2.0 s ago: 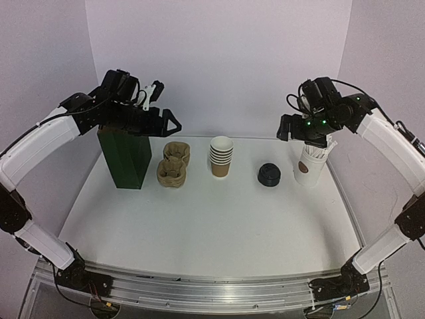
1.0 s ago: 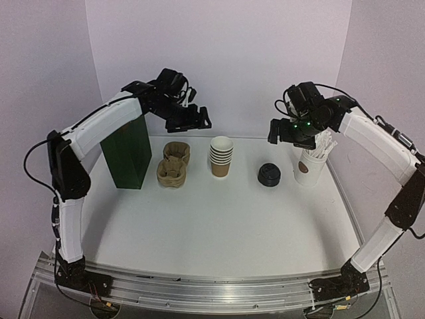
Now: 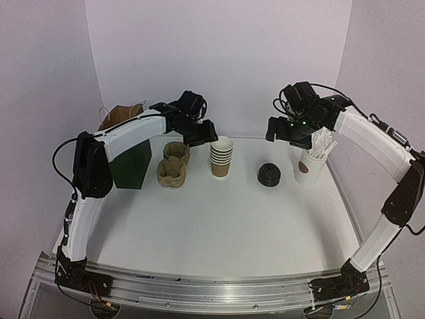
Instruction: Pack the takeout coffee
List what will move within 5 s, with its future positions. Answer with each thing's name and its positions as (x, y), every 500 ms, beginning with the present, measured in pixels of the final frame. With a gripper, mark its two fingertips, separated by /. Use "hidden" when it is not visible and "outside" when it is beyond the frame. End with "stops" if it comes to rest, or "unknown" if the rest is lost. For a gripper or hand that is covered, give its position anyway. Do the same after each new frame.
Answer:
brown paper cup: (221, 150) (221, 150) (222, 150) (222, 150) (224, 150) (225, 152) (225, 140) (225, 132) (221, 140) (218, 154) (221, 177)
robot's left gripper: (204, 142)/(216, 139) (206, 144)/(216, 141) (209, 147)/(216, 146) (210, 147)/(217, 146) (212, 145)/(215, 145) (212, 145)/(213, 145) (212, 139)/(212, 139) (212, 125)/(212, 125) (208, 115)/(208, 115) (208, 163)/(208, 163) (220, 190)/(220, 190)
robot's right gripper: (267, 137)/(293, 143) (267, 140)/(293, 146) (268, 141)/(293, 148) stops

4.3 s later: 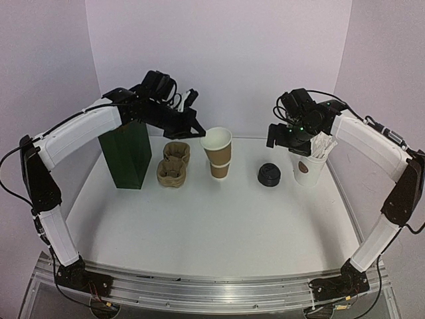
brown paper cup: (217, 146) (220, 168) (223, 190) (226, 213) stops
robot's left gripper: (204, 135)/(204, 135) (219, 183)/(219, 183) (219, 196)/(219, 196) (213, 201)/(220, 204) (219, 176)/(232, 179) (217, 159)/(232, 163) stops
robot's right gripper: (268, 144)/(293, 151) (269, 143)/(294, 150) (269, 144)/(294, 151) (264, 158)/(290, 163) (265, 162)/(289, 166) (260, 169)/(283, 168) (262, 172)/(283, 169) (262, 170)/(282, 168) (262, 172)/(280, 170) (263, 172)/(280, 170) (267, 170)/(284, 168)

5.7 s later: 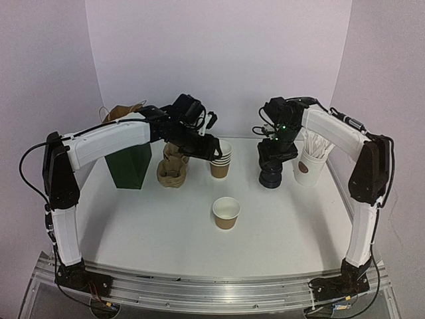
black plastic lid: (272, 166) (252, 179) (234, 198) (229, 202) (227, 206) stops
robot's left gripper: (205, 153)/(220, 156) (185, 143)/(201, 143) stops
robot's right gripper: (262, 164)/(281, 161) (240, 179)/(260, 174) (223, 200)/(242, 192) (219, 202)/(238, 195) (217, 205)/(237, 197) (216, 206)/(236, 198) (216, 207)/(236, 197) (216, 208)/(237, 198) stops

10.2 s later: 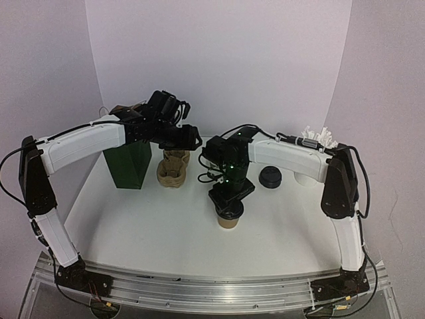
robot's left gripper: (185, 143)/(201, 143) (185, 143)/(201, 142) (185, 142)/(201, 142) (185, 145)/(201, 145) (190, 160)/(205, 159) (191, 161)/(206, 161) (193, 166)/(208, 167) (194, 168)/(209, 169) stops
robot's right gripper: (219, 211)/(239, 200) (220, 211)/(239, 200) (220, 211)/(239, 198) (217, 208)/(239, 194) (230, 212)/(254, 200) (219, 220)/(242, 206) (224, 220)/(246, 204) (220, 217)/(243, 202) (213, 207)/(239, 195) (212, 211)/(240, 204) (212, 208)/(241, 203)

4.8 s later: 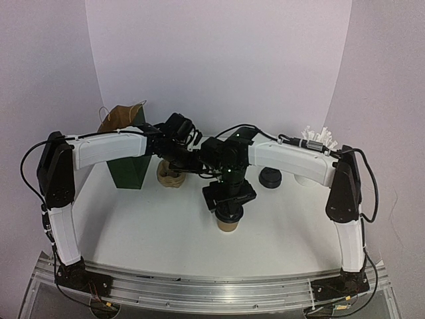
robot's right gripper: (212, 210)/(240, 203) (213, 208)/(242, 203) (216, 205)/(243, 202) (216, 205)/(243, 202) (217, 207)/(243, 204) (218, 209)/(243, 206) (220, 209)/(242, 206) stops

